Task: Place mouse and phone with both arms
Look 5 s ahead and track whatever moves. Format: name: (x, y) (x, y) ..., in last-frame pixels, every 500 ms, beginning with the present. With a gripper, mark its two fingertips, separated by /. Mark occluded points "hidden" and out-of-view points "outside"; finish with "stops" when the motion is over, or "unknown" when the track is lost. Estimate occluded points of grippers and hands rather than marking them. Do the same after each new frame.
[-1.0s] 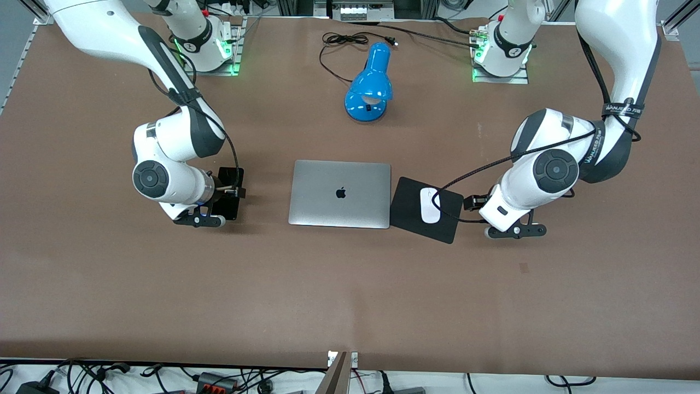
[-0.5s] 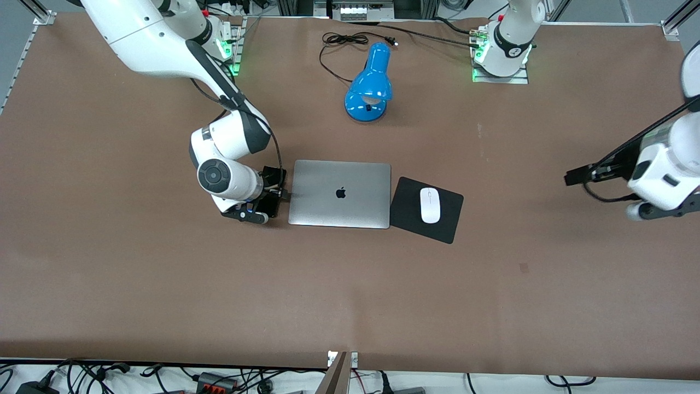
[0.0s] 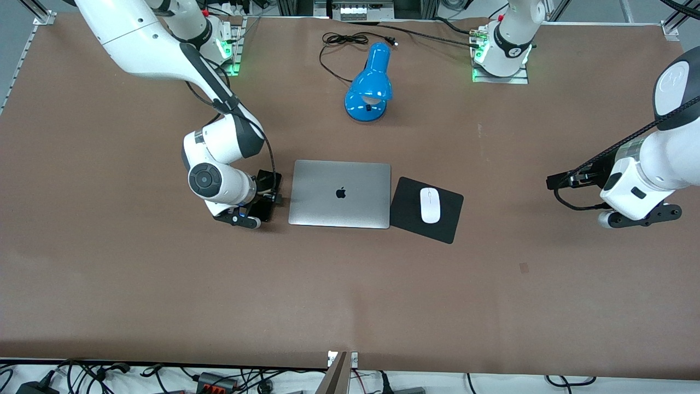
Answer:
robot's left gripper: (550, 184)/(588, 178) (552, 184)/(590, 178) (551, 184)/(589, 178) (546, 182)/(584, 176) (546, 182)/(584, 176) (551, 184)/(590, 178) (542, 166)/(584, 162) (538, 157)/(580, 152) (560, 160)/(603, 156) (557, 157)/(598, 153) (558, 155)/(600, 151)
robot's right gripper: (253, 193)/(274, 198) (249, 188)/(271, 193) (252, 190)/(274, 194) (251, 190)/(274, 195) (237, 194)/(266, 200) (181, 203)/(217, 207) (115, 201)/(156, 204) (30, 193)/(78, 193) (19, 179)/(67, 179) (41, 161)/(85, 161) (41, 154)/(85, 154)

